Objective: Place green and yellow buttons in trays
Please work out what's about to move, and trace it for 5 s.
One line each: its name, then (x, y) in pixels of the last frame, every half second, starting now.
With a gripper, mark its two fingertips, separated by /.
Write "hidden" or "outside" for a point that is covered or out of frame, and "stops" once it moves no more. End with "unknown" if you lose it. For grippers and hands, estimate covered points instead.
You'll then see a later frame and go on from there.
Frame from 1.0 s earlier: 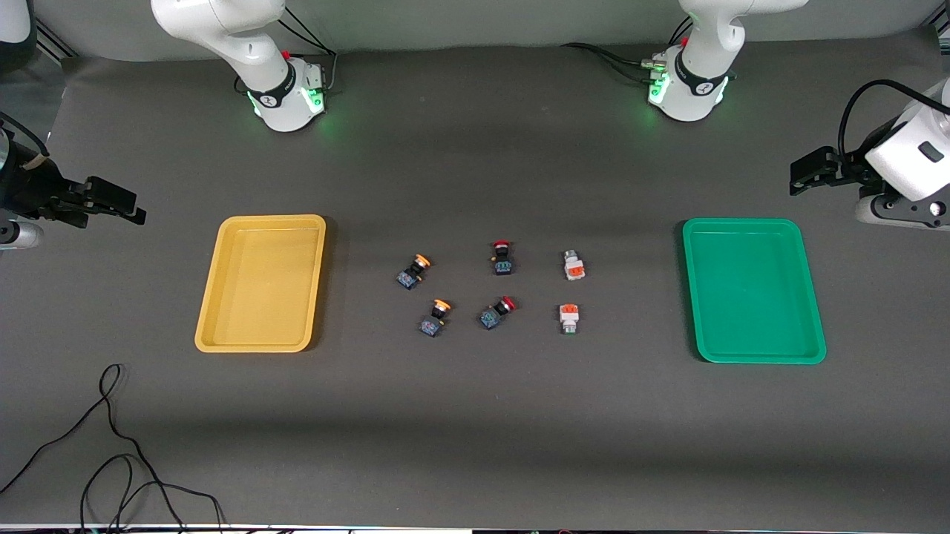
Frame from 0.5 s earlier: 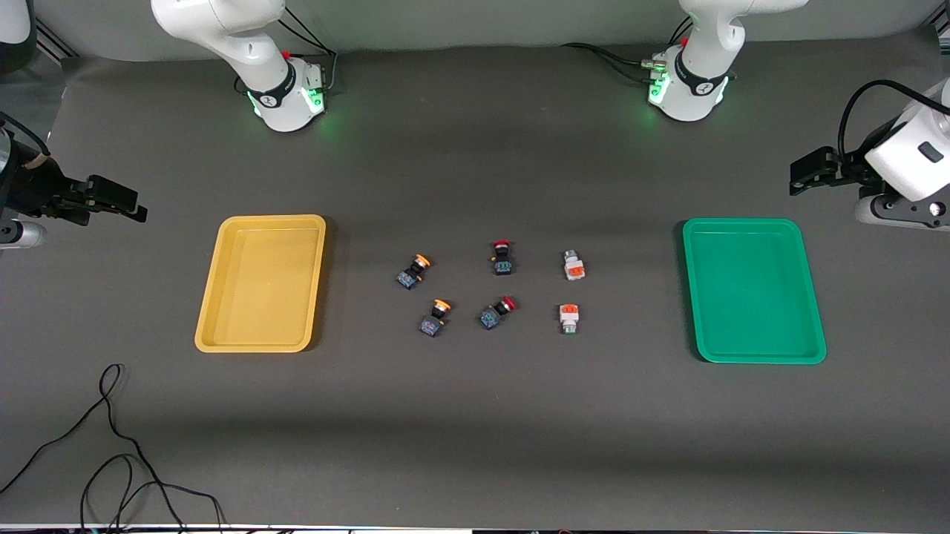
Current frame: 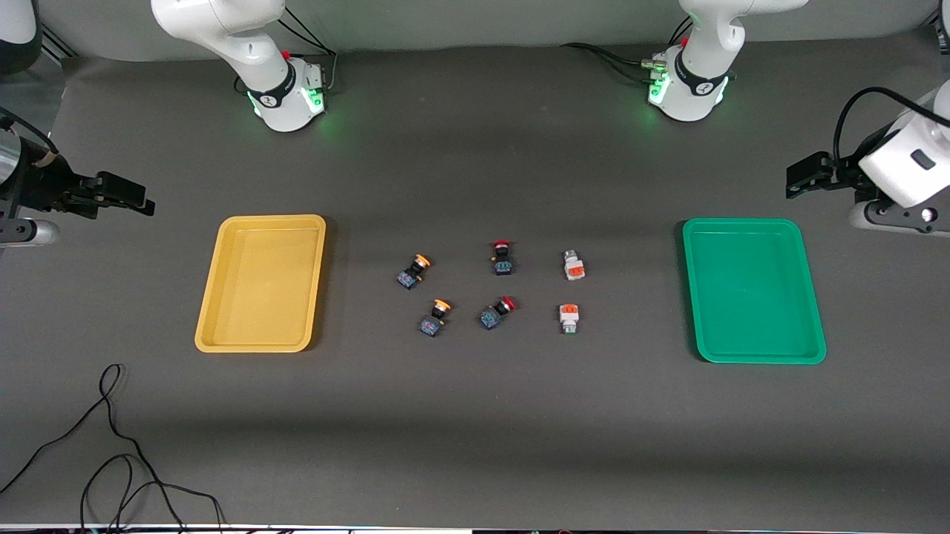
yellow-capped black button: (414, 270) (414, 270) (414, 270) (414, 270) (414, 271) (349, 264) (268, 255) (193, 259) (220, 284) (234, 286) (235, 286)
green button with white body: (573, 264) hidden hidden hidden hidden hidden hidden (684, 247) (735, 279) (724, 291) (723, 292)
robot's left gripper: (790, 194)/(854, 200) (680, 221)/(736, 225) (577, 245)/(626, 242) (560, 276)/(602, 273) (566, 276)/(604, 273) (560, 271)/(591, 267) (574, 270)/(591, 267) (678, 257)/(698, 256) (738, 284)/(757, 284) (714, 298)/(737, 299) (716, 298)/(763, 299)
robot's right gripper: (99, 214)/(151, 211) (231, 195)/(282, 199) (366, 215)/(411, 226) (380, 254)/(416, 268) (388, 275)/(418, 288) (399, 279)/(414, 286) (301, 261)/(319, 270) (174, 272)/(192, 275) (212, 290)/(229, 292) (200, 292)/(239, 295) (294, 297)/(334, 311)

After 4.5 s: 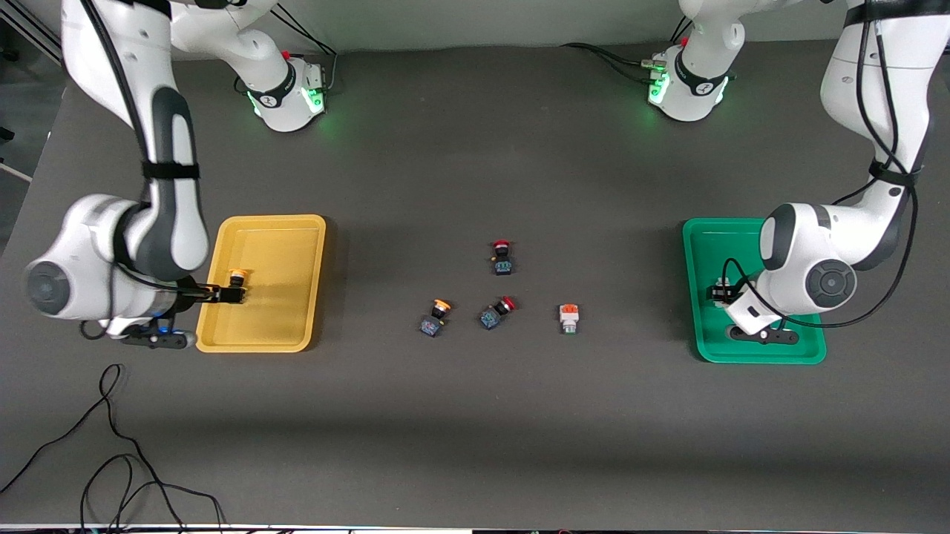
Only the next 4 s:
yellow-capped black button: (435, 317) (435, 317) (435, 318) (432, 320) (410, 324) (314, 319) (227, 297) (261, 296) (276, 295)
green button with white body: (568, 317) (568, 317) (568, 317) hidden hidden hidden (729, 312) (792, 318) (778, 316)
robot's left gripper: (714, 297)/(740, 299) (709, 300)/(756, 300) (583, 308)/(627, 302) (544, 321)/(583, 314) (548, 321)/(579, 316) (573, 315)/(590, 312) (727, 308)/(747, 307) (773, 316)/(791, 317) (777, 305)/(816, 309)
robot's right gripper: (199, 291)/(238, 295) (309, 299)/(349, 314) (398, 312)/(431, 330) (428, 315)/(451, 328) (413, 327)/(428, 337) (288, 314)/(306, 324) (226, 296)/(243, 301) (257, 294)/(277, 299) (193, 286)/(233, 291)

